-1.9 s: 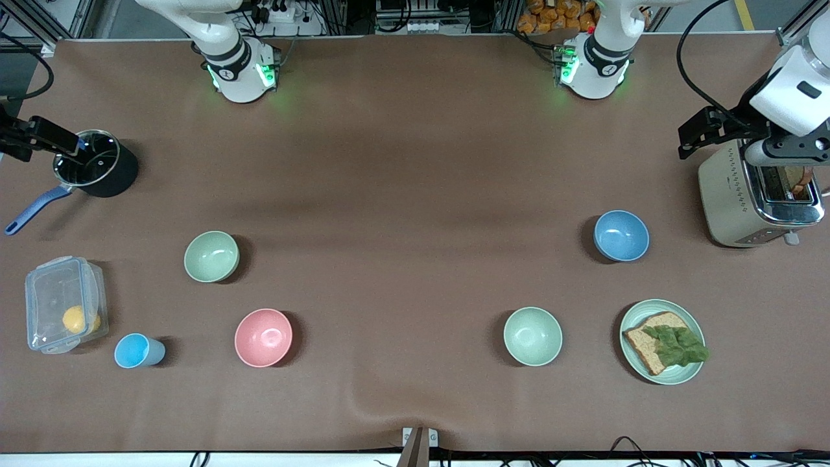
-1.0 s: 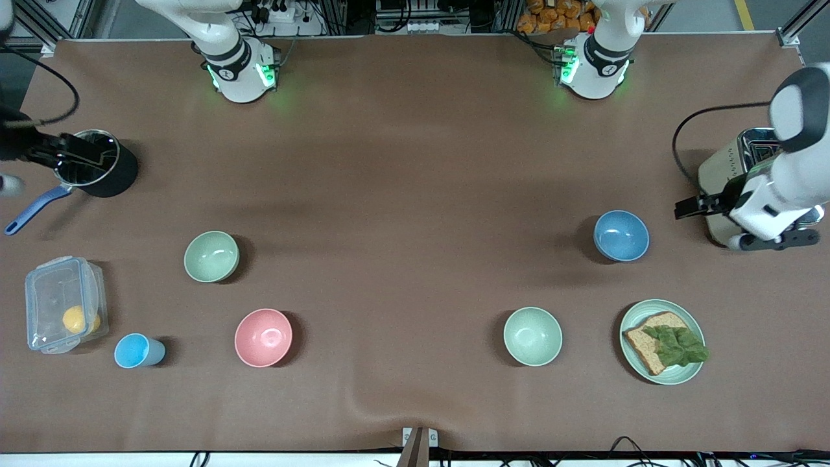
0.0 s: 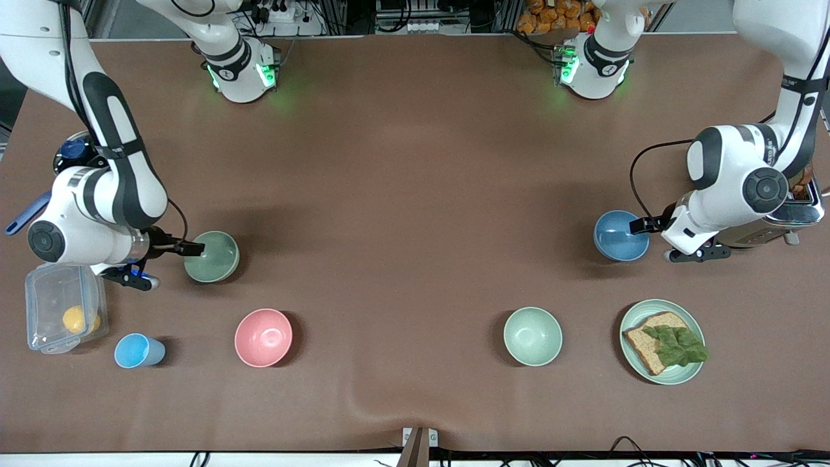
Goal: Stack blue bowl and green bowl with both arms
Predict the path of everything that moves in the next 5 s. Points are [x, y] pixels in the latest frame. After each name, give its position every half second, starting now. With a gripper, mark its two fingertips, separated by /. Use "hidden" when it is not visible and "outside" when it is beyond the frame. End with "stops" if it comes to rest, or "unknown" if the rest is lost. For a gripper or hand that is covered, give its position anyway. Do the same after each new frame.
green bowl: [211, 257] [212, 259] [212, 261] [247, 269] [309, 283] [368, 294] [402, 290] [416, 286] stops
blue bowl: [621, 236] [621, 236] [621, 236] [620, 237] [618, 239] [613, 239] [585, 234] [557, 226] [515, 229] [464, 243] [455, 254]
robot's left gripper: [635, 232]/[670, 228] [632, 233]/[660, 231] [634, 234]/[652, 232] [638, 235]/[649, 233] [641, 234]/[644, 234] [638, 239]/[640, 239] [602, 236]/[604, 236] [584, 226]/[586, 226] [542, 224]/[544, 223] [488, 231]/[489, 230] [463, 237]/[464, 236]
robot's right gripper: [171, 238]/[202, 247] [185, 247]/[206, 257] [199, 252]/[203, 254] [217, 252]/[219, 253] [285, 262]/[286, 263] [359, 276]/[361, 278] [408, 270]/[409, 272] [399, 268]/[411, 289] [356, 284]/[363, 318] [367, 284]/[371, 317] [371, 285]/[375, 317]

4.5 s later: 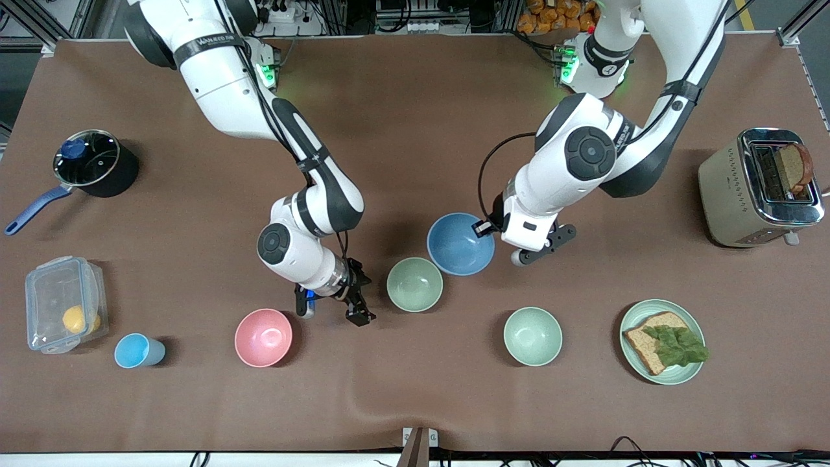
blue bowl: [460, 244] [454, 254] [448, 265] [446, 274] [446, 280] [445, 285] [435, 283] [420, 279] stops
robot's left gripper: [485, 231]/[486, 231] [461, 238]/[463, 236] [460, 245]/[461, 243] [463, 255]/[464, 253] [462, 262]/[464, 260] [463, 266]/[464, 265] [451, 262]/[452, 261] [435, 261]/[437, 260] stops

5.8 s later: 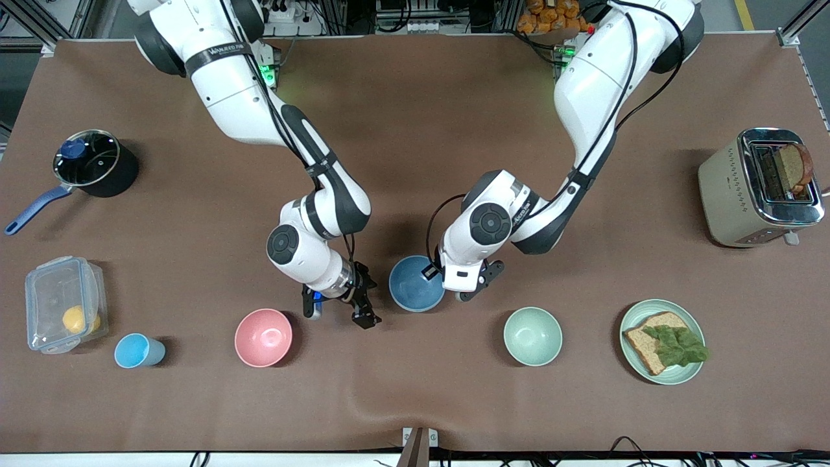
robot's left gripper: [435, 268]/[436, 267] [428, 275]/[439, 266] [425, 275]/[458, 254] [498, 252]/[540, 231] [584, 199]/[636, 181] [642, 177]/[697, 162] [694, 144]/[755, 133] [722, 146]/[781, 138] [709, 147]/[764, 141] stops
robot's right gripper: [374, 288]/[378, 321] [375, 288]/[379, 321] [361, 289]/[370, 321] [295, 277]/[317, 305] [209, 249]/[239, 264] [124, 217]/[164, 219] [80, 169]/[127, 169] [59, 154]/[111, 154] [47, 156]/[100, 156] stops

